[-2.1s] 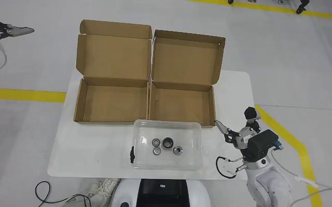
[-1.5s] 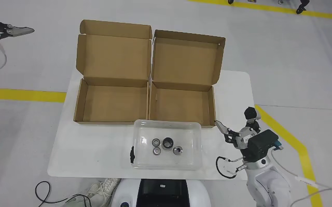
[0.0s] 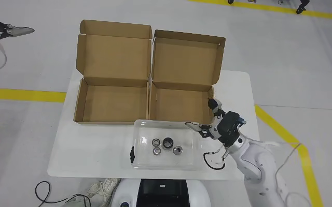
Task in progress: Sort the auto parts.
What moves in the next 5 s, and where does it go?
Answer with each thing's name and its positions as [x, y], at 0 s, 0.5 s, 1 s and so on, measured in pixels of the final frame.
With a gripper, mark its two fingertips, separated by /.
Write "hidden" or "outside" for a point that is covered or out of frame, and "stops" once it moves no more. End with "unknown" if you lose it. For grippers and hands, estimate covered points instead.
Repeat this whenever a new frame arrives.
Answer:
large dark splined sleeve: [168, 143] [168, 143] [168, 143] [168, 143] [168, 143] hidden hidden hidden [160, 141] [163, 130] [168, 112]
robot's right gripper: [186, 125]/[210, 98] [164, 144]/[177, 107] [162, 148]/[173, 111] [161, 155]/[169, 118] [163, 159]/[168, 129] [163, 160]/[169, 131] [162, 158]/[168, 134] [163, 152]/[166, 141] [161, 149]/[165, 138] [158, 141]/[162, 128] [164, 121]/[169, 104]

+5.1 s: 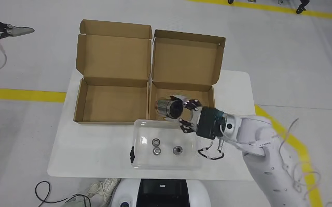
large dark splined sleeve: [169, 108] [175, 96] [178, 92] [177, 96] [171, 101] [169, 106] [168, 104] stops
robot's right gripper: [164, 119]/[169, 101] [170, 109]/[176, 87] [172, 104]/[179, 81] [173, 108]/[179, 88] [163, 111]/[169, 95] [163, 114]/[167, 102] [162, 110]/[168, 100] [163, 104]/[169, 96] [164, 105]/[170, 98] [162, 107]/[170, 96] [161, 109]/[171, 94]

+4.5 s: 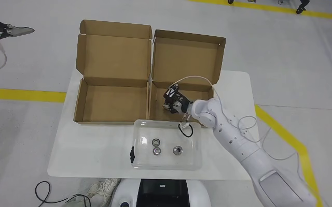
small silver splined sleeve: [177, 150] [177, 150] [177, 150] [177, 150] [177, 150] [177, 150] [177, 150] hidden hidden hidden [166, 145]
robot's right gripper: [162, 107]/[170, 96] [161, 109]/[171, 94] [159, 121]/[168, 102] [163, 137]/[172, 111] [173, 153]/[182, 124] [174, 160]/[181, 133] [171, 161]/[177, 137] [172, 162]/[178, 141] [173, 162]/[179, 143] [175, 154]/[177, 150] [166, 151]/[168, 145]

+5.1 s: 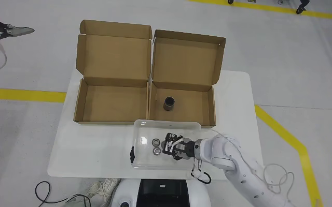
small silver splined sleeve: [166, 145] [157, 128] [151, 112] [158, 98] [163, 83] [167, 79] [171, 84] [172, 94] [177, 98] [183, 103] [183, 106]
robot's right gripper: [164, 149]/[166, 144] [151, 136]/[152, 130] [148, 118]/[149, 110] [157, 107]/[158, 97] [161, 92]/[163, 80] [164, 87]/[167, 77] [168, 91]/[171, 83] [169, 97]/[172, 92] [181, 100]/[184, 97] [181, 104]/[184, 101] [179, 109]/[182, 106]

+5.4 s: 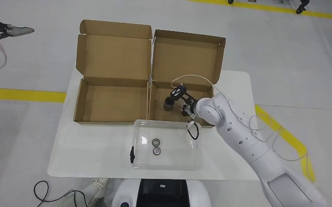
robot's right gripper: [180, 110]/[184, 107] [175, 111]/[186, 101] [170, 109]/[184, 93] [159, 130]/[167, 109] [155, 149]/[157, 132] [152, 152]/[155, 137] [148, 157]/[154, 132] [149, 161]/[155, 129] [150, 159]/[157, 131] [151, 154]/[158, 135] [151, 150]/[157, 136]

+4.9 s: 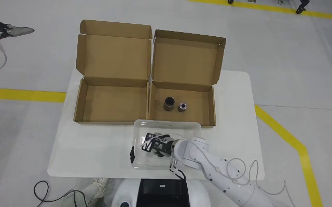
small metal ring gear: hidden hidden hidden hidden [144, 122] [145, 104] [151, 90] [152, 83] [151, 88] [144, 96] [138, 97]
robot's right gripper: [151, 151]/[157, 135] [152, 150]/[158, 136] [152, 143]/[154, 140] [146, 141]/[147, 136] [140, 126]/[142, 121] [144, 109]/[145, 103] [149, 97]/[151, 90] [151, 90]/[153, 81] [150, 96]/[152, 89] [141, 103]/[142, 97] [135, 101]/[136, 96]

